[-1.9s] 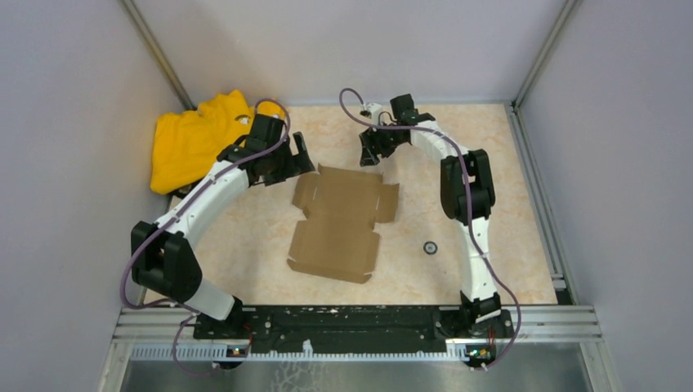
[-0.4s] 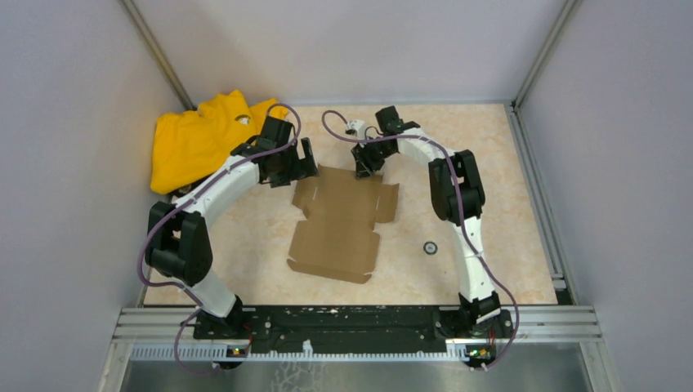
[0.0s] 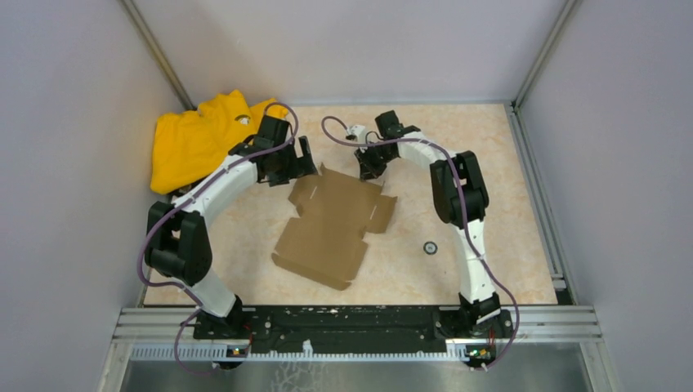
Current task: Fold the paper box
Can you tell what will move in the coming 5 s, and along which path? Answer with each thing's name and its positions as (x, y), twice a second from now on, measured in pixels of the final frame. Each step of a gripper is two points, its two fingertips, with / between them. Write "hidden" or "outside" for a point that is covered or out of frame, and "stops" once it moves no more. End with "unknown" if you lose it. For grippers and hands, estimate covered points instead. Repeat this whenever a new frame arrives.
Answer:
brown cardboard box: (332, 225) (327, 223) (327, 223) (327, 223) (326, 225) (325, 227) (329, 222) (338, 219) (343, 217) stops
robot's left gripper: (289, 180)/(315, 172) (282, 179)/(306, 169) (279, 181)/(302, 172) (283, 188)/(301, 180) (284, 189)/(301, 181) (284, 191)/(302, 183) (279, 186)/(296, 178) (272, 176)/(291, 164) (293, 176)/(306, 164) (307, 160)/(315, 154) (323, 165)/(328, 164)
robot's right gripper: (360, 181)/(360, 180) (365, 179)/(365, 178) (362, 177)/(367, 173) (358, 183)/(363, 181) (356, 186)/(358, 185) (354, 189)/(355, 189) (357, 177)/(357, 176) (369, 185)/(369, 185) (377, 172)/(377, 172) stops

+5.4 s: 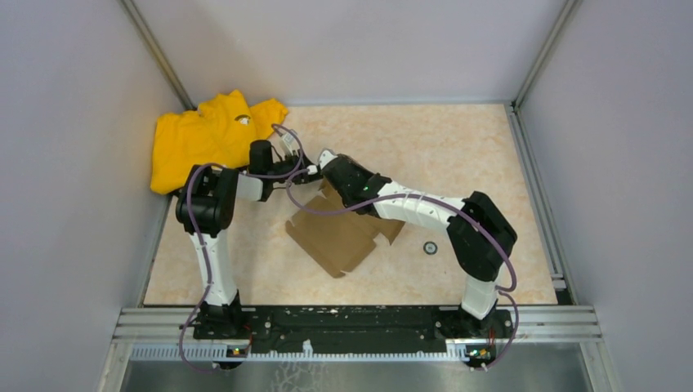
brown cardboard box: (345, 221) (348, 221) (351, 221) (353, 227) (353, 232) (353, 232) (355, 230) stops
robot's left gripper: (323, 174)/(329, 174) (323, 177)/(328, 178) (322, 177)/(327, 178) (323, 182)/(326, 184) (329, 189)/(332, 192) (334, 193)/(338, 197) (333, 193)/(338, 197) (332, 193)/(337, 198) (332, 191)/(338, 197) (338, 194)/(343, 199) (329, 189)/(333, 194)
robot's right gripper: (371, 174)/(371, 173) (371, 178)/(371, 178) (369, 182)/(369, 181) (372, 191)/(372, 190) stops

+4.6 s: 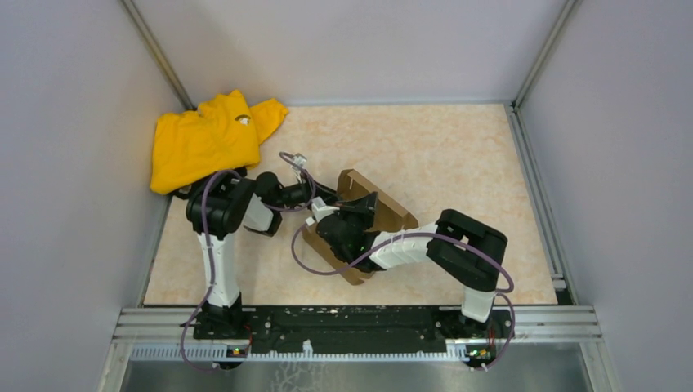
robot's left gripper: (338, 193)/(343, 198) (324, 191)/(328, 194) (324, 188)/(327, 190) (331, 188)/(335, 192) (332, 189)/(336, 194) (335, 192)/(338, 197) stops

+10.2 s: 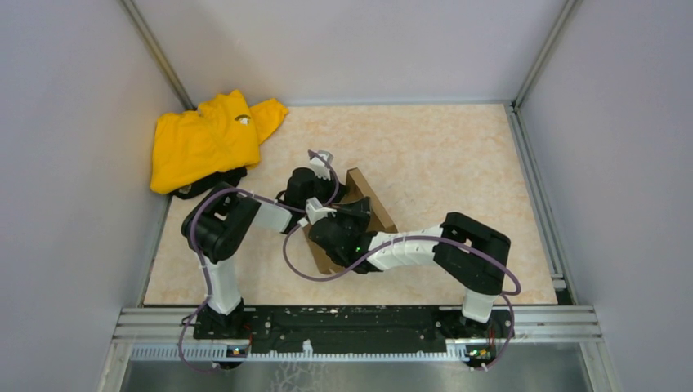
brown cardboard box: (348, 221) (348, 218) (346, 205) (352, 191) (368, 173) (365, 176) (367, 184) (369, 199) (369, 209) (364, 204) (361, 197)
robot's left gripper: (344, 187)/(346, 187) (343, 184)/(345, 184) (334, 173)/(336, 174) (330, 170)/(331, 170) (327, 171)/(327, 171) (324, 172)/(325, 172) (330, 178)/(330, 178) (332, 188)/(332, 188) (330, 192)/(332, 194) (327, 190)/(329, 191) (321, 189)/(323, 190)
robot's right gripper: (366, 199)/(366, 198) (369, 198)/(370, 198) (377, 195)/(377, 195) (390, 197)/(391, 195) (401, 204)/(404, 201) (401, 206)/(403, 203) (390, 188)/(396, 184) (392, 165)/(400, 163) (391, 176)/(404, 174) (408, 185)/(416, 186) (429, 210)/(436, 213)

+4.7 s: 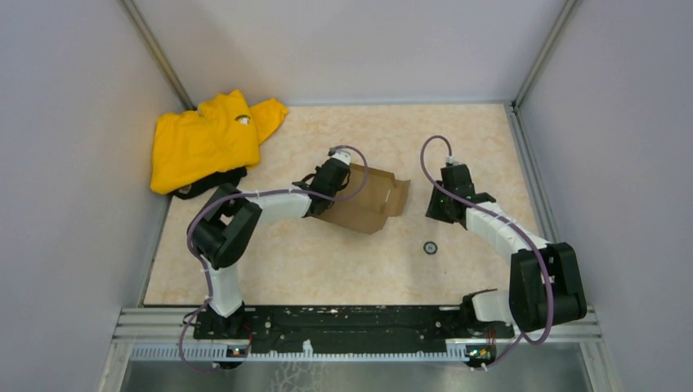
robot's right gripper: (429, 212)/(436, 214) (420, 213)/(427, 215) (408, 202)/(414, 204) (402, 194)/(407, 196) (396, 190)/(401, 192) (391, 188)/(397, 191) (386, 188)/(393, 191) (387, 189)/(393, 190) (392, 189)/(396, 189) (398, 189)/(401, 188) (397, 190)/(401, 190)

